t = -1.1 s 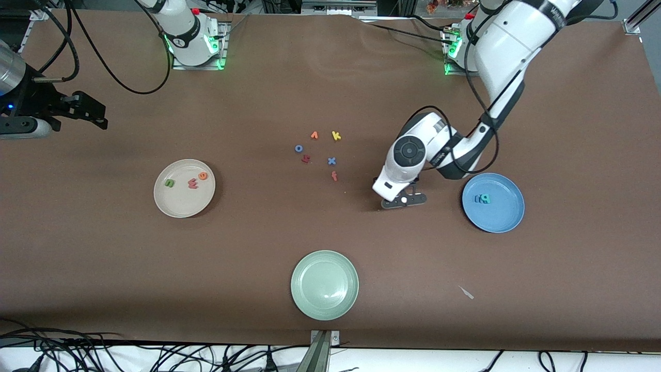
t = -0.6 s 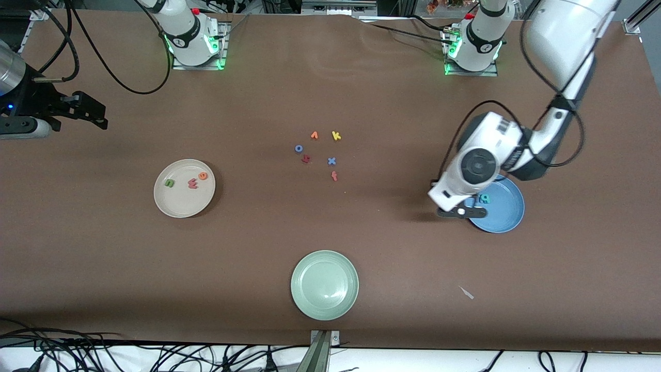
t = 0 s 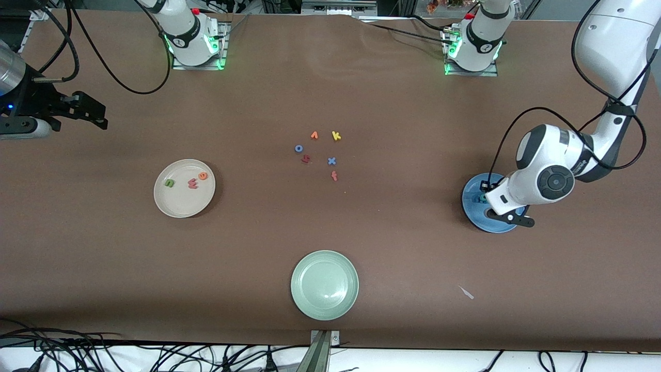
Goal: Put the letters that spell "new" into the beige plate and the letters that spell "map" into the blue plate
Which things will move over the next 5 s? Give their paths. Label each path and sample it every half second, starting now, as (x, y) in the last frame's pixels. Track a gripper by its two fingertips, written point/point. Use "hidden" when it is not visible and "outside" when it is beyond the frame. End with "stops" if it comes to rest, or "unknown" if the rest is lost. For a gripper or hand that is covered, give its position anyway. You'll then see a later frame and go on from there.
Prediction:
robot's left gripper: (489, 190)/(499, 192) (483, 196)/(510, 206) (496, 178)/(531, 188) (543, 151)/(587, 157) (535, 143)/(575, 149) (533, 131)/(573, 137) stops

